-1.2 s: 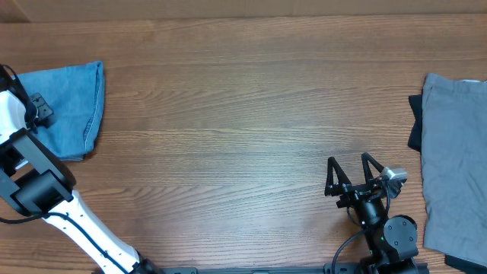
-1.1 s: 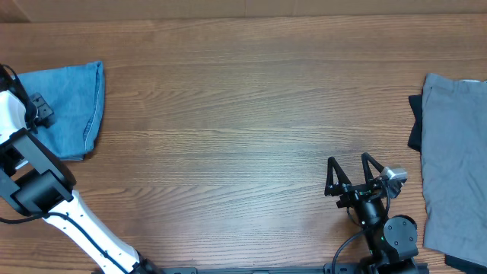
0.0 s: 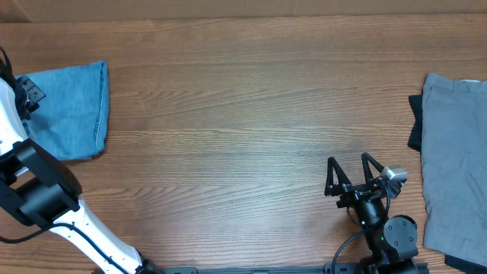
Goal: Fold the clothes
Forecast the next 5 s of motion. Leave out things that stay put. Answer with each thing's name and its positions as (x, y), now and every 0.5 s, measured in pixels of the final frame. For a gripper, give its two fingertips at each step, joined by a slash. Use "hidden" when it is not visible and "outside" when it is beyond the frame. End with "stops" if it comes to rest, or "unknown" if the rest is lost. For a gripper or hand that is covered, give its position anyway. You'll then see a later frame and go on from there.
folded blue jeans: (61, 113) (58, 118) (56, 122) stops
robot's left gripper: (29, 111)/(29, 111) (49, 143)/(49, 143) (41, 151)/(41, 151) (44, 119)/(45, 117) (107, 67)/(141, 47) (133, 64)/(169, 47) (212, 62)/(255, 61) (194, 89)/(247, 99) (150, 130)/(192, 129) (149, 149)/(184, 148) (133, 165)/(168, 158)

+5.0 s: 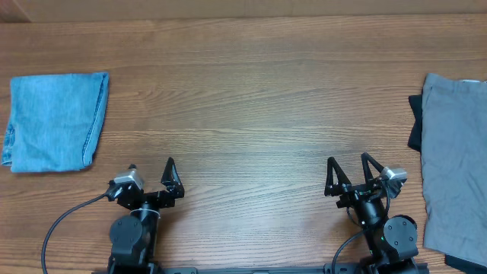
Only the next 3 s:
robot's left gripper: (133, 165)/(168, 158) (122, 165)/(159, 156) stops

